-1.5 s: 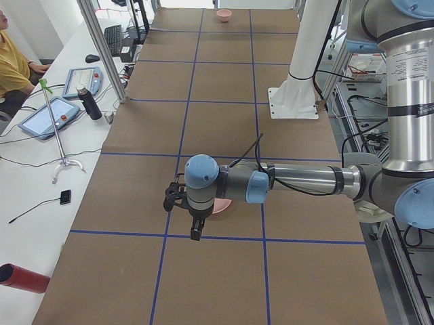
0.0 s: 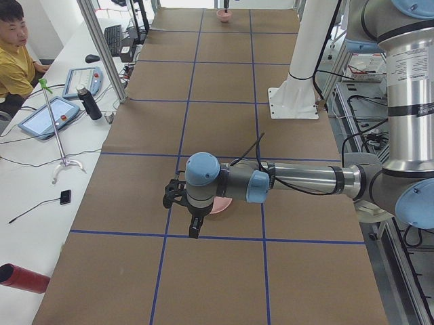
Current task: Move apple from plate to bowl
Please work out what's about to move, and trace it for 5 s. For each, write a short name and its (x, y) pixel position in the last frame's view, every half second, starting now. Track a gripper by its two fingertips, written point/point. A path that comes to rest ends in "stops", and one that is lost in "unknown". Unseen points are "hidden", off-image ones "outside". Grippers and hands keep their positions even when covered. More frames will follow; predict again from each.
small pink bowl: (224, 16) (221, 15) (217, 14) (209, 20) (195, 32) (192, 54) (198, 83) (200, 89) (203, 93) (205, 96) (205, 97)
left gripper: (193, 238)/(195, 229) (194, 238)/(196, 229) (194, 239)/(196, 230) (196, 240)/(198, 231) (198, 241)/(200, 232) (200, 243)/(202, 234) (200, 244)/(202, 235) (198, 244)/(200, 235) (196, 243)/(199, 234) (194, 242)/(197, 233) (189, 229)/(193, 220)
right gripper: (226, 14)/(227, 11) (223, 12)/(223, 10) (219, 11)/(220, 9) (211, 16)/(212, 14) (198, 29)/(199, 26) (195, 50)/(197, 47) (202, 78)/(204, 75) (201, 81)/(205, 78) (201, 82)/(206, 77) (200, 83)/(207, 77) (194, 58)/(198, 54)

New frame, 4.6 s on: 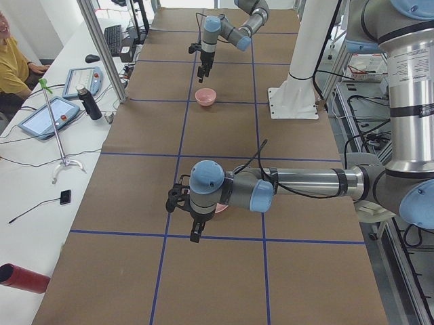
red apple: hidden hidden (209, 190) (209, 190) (209, 190) (208, 188) (208, 185) (206, 172) (202, 139) (200, 110) (202, 85)
left gripper: (194, 242)/(197, 233) (189, 226)/(192, 218) (184, 211)/(188, 203) (190, 204)/(195, 196) (196, 197)/(201, 188) (199, 195)/(204, 185) (201, 194)/(206, 184) (202, 182)/(205, 171) (199, 149)/(202, 139) (199, 118)/(200, 110) (203, 93)/(203, 85)
right gripper: (200, 83)/(207, 77) (193, 54)/(197, 50) (186, 28)/(187, 24) outside outside outside outside outside outside outside outside

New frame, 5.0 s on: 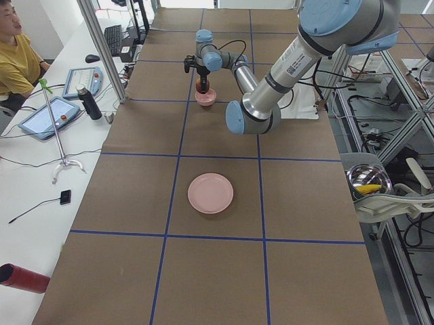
red apple: (202, 85) (204, 89) (205, 92) stops
left gripper: (203, 93)/(203, 85) (205, 96)/(205, 88) (207, 98)/(206, 91) (207, 100)/(207, 92) (205, 102)/(205, 94) (202, 105)/(203, 97) (186, 136)/(189, 129) (172, 168)/(178, 163) (181, 214)/(187, 210) (184, 231)/(190, 227) (185, 234)/(191, 230)

